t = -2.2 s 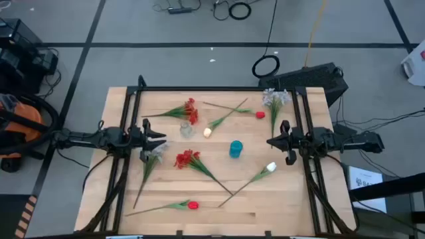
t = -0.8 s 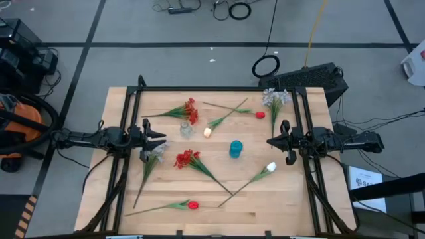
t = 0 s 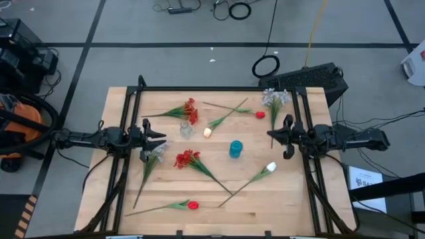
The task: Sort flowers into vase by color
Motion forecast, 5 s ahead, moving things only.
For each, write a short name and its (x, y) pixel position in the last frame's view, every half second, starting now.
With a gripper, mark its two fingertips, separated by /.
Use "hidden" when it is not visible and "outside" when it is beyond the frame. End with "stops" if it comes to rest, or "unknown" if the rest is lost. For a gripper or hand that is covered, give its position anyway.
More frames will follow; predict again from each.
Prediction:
red tulip: (240, 110) (240, 110) (240, 110) (240, 110) (240, 110) (240, 110) (240, 110) (240, 110) (241, 106) (244, 99) (253, 86)
robot's right gripper: (266, 131)/(266, 131) (253, 108)/(253, 108) (239, 88)/(239, 88) (239, 98)/(241, 99) (239, 103)/(242, 108) (249, 110)/(251, 115) (251, 112)/(252, 117) (253, 114)/(254, 118) (254, 112)/(254, 113) (255, 90)/(256, 90) (261, 68)/(261, 68)

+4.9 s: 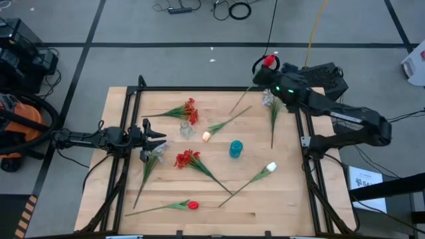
red tulip: (253, 84) (252, 104) (250, 112) (247, 121) (245, 126) (243, 129) (241, 133) (241, 135) (241, 134) (241, 133) (240, 130)
robot's right gripper: (262, 66)/(262, 66) (254, 89)/(254, 89) (252, 103)/(252, 103) (248, 111)/(248, 110) (246, 112)/(246, 111) (245, 113)/(245, 113) (240, 122)/(240, 122) (239, 131)/(240, 129) (243, 135)/(245, 128) (259, 137)/(262, 136) (261, 161)/(261, 161)

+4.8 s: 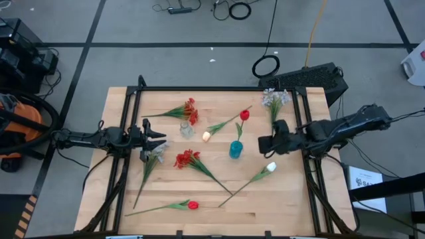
pale blue flower bunch: (149, 165) (149, 165) (149, 165) (149, 165) (149, 165) (149, 165) (149, 165) (148, 164) (156, 157) (151, 113) (161, 94)
robot's left gripper: (166, 137)/(166, 142) (166, 136)/(166, 141) (164, 126)/(165, 130) (169, 133)/(172, 135) (151, 159)/(155, 160) (144, 172)/(148, 173) (144, 179)/(147, 181) (142, 178)/(146, 180) (153, 176)/(153, 176) (165, 127)/(165, 127) (174, 110)/(174, 110)
robot's right gripper: (261, 145)/(261, 145) (270, 174)/(270, 174) (280, 161)/(280, 161) (284, 155)/(284, 155) (283, 154)/(283, 154) (282, 152)/(282, 152) (279, 153)/(279, 153) (279, 153)/(279, 153) (278, 152)/(278, 152) (275, 151)/(275, 151) (273, 147)/(273, 147)

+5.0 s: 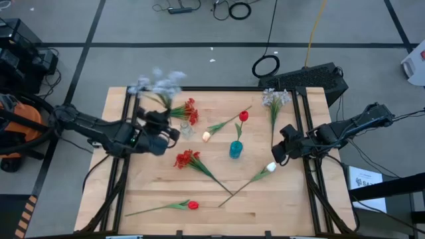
pale blue flower bunch: (161, 94) (195, 86) (171, 89) (171, 97) (171, 97) (174, 96) (173, 100) (171, 104) (169, 108) stops
robot's left gripper: (174, 110)/(174, 110) (195, 103)/(195, 103) (184, 110)/(184, 110) (182, 116)/(182, 116) (182, 117)/(182, 117) (181, 114)/(181, 114) (182, 116)/(182, 116) (180, 121)/(180, 121) (179, 120)/(181, 125) (178, 130)/(180, 135) (176, 127)/(178, 132)

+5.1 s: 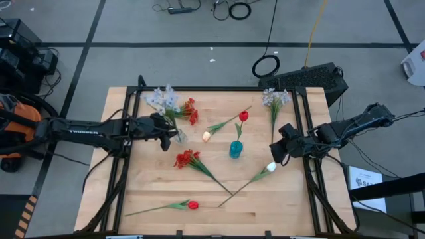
robot's left gripper: (175, 128)/(178, 133) (176, 136)/(178, 141) (174, 133)/(177, 138) (168, 137)/(170, 142) (171, 160)/(172, 163) (174, 178)/(174, 180) (175, 180)/(176, 182) (185, 176)/(188, 181) (185, 192)/(187, 196) (178, 203)/(179, 208) (175, 207)/(176, 211)

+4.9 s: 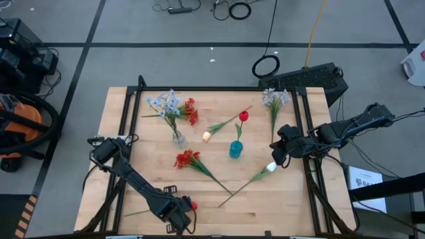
red tulip: (169, 207) (189, 184) (209, 160) (222, 143) (228, 142) (232, 144) (234, 142) (247, 133) (250, 129) (244, 132) (241, 133)
robot's left gripper: (175, 207)/(175, 212) (190, 190)/(190, 190) (208, 158)/(208, 158) (224, 140)/(224, 140) (228, 144)/(228, 144) (230, 145)/(230, 145) (229, 145)/(230, 147) (222, 148)/(223, 153) (218, 148)/(219, 153) (218, 149)/(219, 154) (216, 151)/(217, 156)
robot's right gripper: (270, 146)/(270, 146) (270, 149)/(270, 149) (269, 155)/(269, 155) (247, 153)/(248, 150) (229, 150)/(232, 141) (223, 152)/(225, 147) (224, 149)/(224, 148) (243, 133)/(243, 132) (244, 130)/(244, 130) (236, 131)/(236, 131) (237, 132)/(237, 132)

